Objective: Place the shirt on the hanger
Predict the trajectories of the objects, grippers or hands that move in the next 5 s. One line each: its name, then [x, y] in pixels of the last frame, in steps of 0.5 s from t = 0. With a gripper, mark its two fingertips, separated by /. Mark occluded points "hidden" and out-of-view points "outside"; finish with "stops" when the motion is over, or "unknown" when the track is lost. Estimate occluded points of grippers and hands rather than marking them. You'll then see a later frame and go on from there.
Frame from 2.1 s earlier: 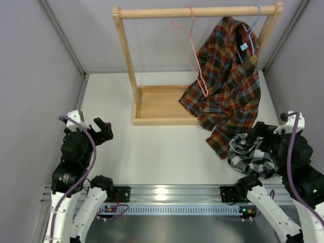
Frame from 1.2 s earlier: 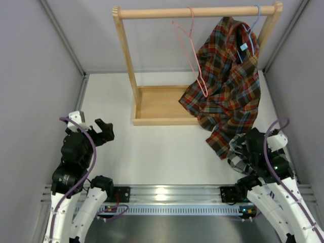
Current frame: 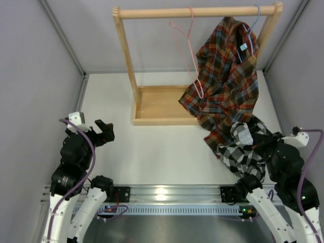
black and white checkered shirt: [245, 149] [204, 139] [190, 143] [185, 151] [176, 154] [175, 155] [178, 154] [188, 153] [184, 162] stops
pink wire hanger: [188, 55] [190, 54] [183, 52] [178, 50] [188, 55] [182, 47] [192, 57] [190, 53] [180, 55] [186, 57] [191, 58]
robot's left gripper: [92, 129]/[111, 124] [91, 129]/[110, 124] [92, 129]/[111, 123] [94, 128]/[113, 123] [95, 128]/[114, 123] [114, 129]/[131, 127] [140, 145]/[152, 142] [143, 134]/[154, 134] [104, 122]/[119, 114] [116, 128]/[132, 123] [160, 144]/[177, 148]
robot's right gripper: [255, 133]/[255, 133] [216, 120]/[216, 120] [196, 105]/[196, 105] [161, 139]/[163, 139] [158, 147]/[174, 139] [171, 135]/[181, 130] [182, 125]/[183, 124] [196, 126]/[196, 126] [147, 167]/[149, 165] [155, 145]/[166, 136] [194, 132]/[208, 127]

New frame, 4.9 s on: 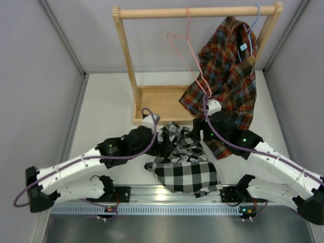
black and white checkered shirt: [183, 161] [183, 160] [182, 158] [180, 156] [175, 146] [169, 118] [169, 133] [170, 151] [170, 155] stops
pink wire hanger: [191, 59] [187, 54] [183, 55] [181, 52] [180, 54] [182, 53] [184, 54] stops
robot's left gripper: [156, 143]/[173, 147] [162, 147]/[169, 149] [155, 130]/[155, 130] [153, 135]/[153, 135] [148, 120]/[149, 121] [142, 79]/[142, 79] [158, 132]/[159, 132] [172, 130]/[172, 130] [174, 137]/[174, 137] [163, 123]/[179, 134] [169, 126]/[183, 134]
robot's right gripper: [192, 132]/[206, 127] [197, 133]/[211, 128] [185, 135]/[197, 128] [178, 128]/[189, 121] [180, 114]/[180, 114] [213, 92]/[213, 91] [205, 134]/[205, 134] [199, 140]/[214, 135] [177, 139]/[185, 125] [183, 124]/[183, 124] [189, 119]/[189, 119]

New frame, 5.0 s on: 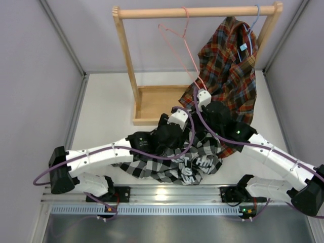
pink wire hanger: [185, 55] [187, 53] [186, 54] [186, 54] [186, 54] [185, 54] [188, 52] [193, 57] [196, 73] [195, 101] [194, 131]
robot's left gripper: [169, 127]/[183, 134] [178, 130]/[178, 130] [171, 130]/[171, 130] [160, 137]/[160, 137] [159, 140]/[159, 140] [159, 142]/[159, 142] [156, 138]/[156, 138] [156, 134]/[156, 134] [156, 126]/[157, 126] [153, 118]/[154, 118] [162, 117]/[162, 117]
robot's right gripper: [189, 119]/[189, 119] [191, 119]/[191, 119] [187, 120]/[191, 119] [198, 101]/[216, 93] [198, 69]/[214, 61] [192, 72]/[195, 70] [195, 68]/[196, 68] [195, 60]/[195, 60] [204, 78]/[204, 78] [214, 139]/[214, 139] [206, 147]/[206, 147]

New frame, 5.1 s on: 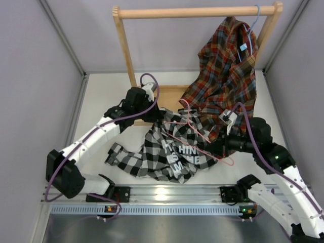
black and white checkered shirt: [168, 148] [160, 146] [158, 144] [159, 142] [159, 142] [158, 140] [158, 141] [158, 140] [158, 141] [157, 143] [157, 145]
pink wire hanger: [193, 136] [179, 134] [170, 131] [168, 128] [169, 128] [169, 127] [172, 124] [176, 125] [179, 127] [178, 134] [175, 139]
robot's left gripper: [163, 117]/[163, 117] [163, 123]/[163, 123] [171, 121]/[171, 121] [170, 116]/[171, 116] [166, 112]/[167, 112] [156, 108]/[156, 108] [165, 115]/[166, 115] [151, 100]/[169, 117] [155, 88]/[162, 111] [170, 116]/[169, 133] [171, 123]/[169, 135]
robot's right gripper: [204, 147]/[204, 147] [190, 146]/[190, 146] [181, 142]/[181, 141] [181, 140]/[181, 140] [183, 135]/[183, 135] [183, 136]/[183, 136] [184, 135]/[184, 134] [187, 136]/[187, 136] [191, 138]/[191, 138] [191, 144]/[191, 144] [190, 148]/[190, 148]

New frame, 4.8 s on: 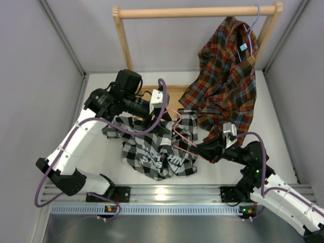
black and white checkered shirt: [157, 145] [156, 146] [155, 146] [152, 145] stops
pink wire hanger: [176, 139] [173, 139] [168, 131] [157, 124] [154, 123] [157, 123] [156, 129] [154, 133] [152, 136] [153, 136] [156, 134]
robot's left gripper: [171, 121]/[169, 133] [170, 133]/[169, 134] [165, 127]/[165, 128] [152, 122]/[153, 123] [151, 120]/[152, 121] [154, 120]/[154, 121] [150, 127]/[150, 128] [148, 134]/[149, 135] [145, 137]/[146, 138] [147, 138]/[147, 139] [148, 134]/[149, 135]
robot's right gripper: [190, 147]/[190, 147] [189, 147]/[189, 147] [193, 146]/[199, 130] [191, 147]/[197, 139] [182, 147]/[186, 140] [181, 142]/[183, 139] [190, 123]/[190, 123] [194, 116]/[194, 116] [186, 115]/[186, 115] [189, 113]/[189, 113] [192, 111]/[192, 111]

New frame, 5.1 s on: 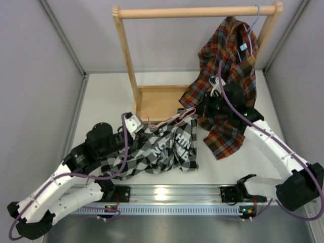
black and white checkered shirt: [153, 147] [157, 144] [154, 143] [152, 142] [154, 139] [157, 149] [161, 153] [163, 153] [165, 150] [171, 144] [177, 142]
pink wire hanger: [157, 133] [160, 126] [158, 121] [157, 117] [161, 113] [171, 135] [175, 148] [179, 147] [187, 142] [200, 130] [210, 126]
robot's left gripper: [151, 134]/[151, 135] [154, 127]/[155, 128] [149, 129]/[150, 129] [155, 116]/[156, 116] [162, 108]/[163, 109] [177, 140]/[177, 141] [179, 148]/[179, 149] [180, 147]/[180, 148] [176, 119]/[180, 137] [137, 114]/[152, 125] [140, 118]/[140, 118]
robot's right gripper: [193, 110]/[193, 110] [195, 104]/[195, 104] [186, 104]/[186, 104] [169, 129]/[169, 129] [187, 135]/[192, 129] [192, 141]/[197, 127] [175, 137]/[175, 132] [175, 138]/[175, 138] [183, 130]/[183, 129] [199, 110]/[200, 110] [206, 110]/[206, 110]

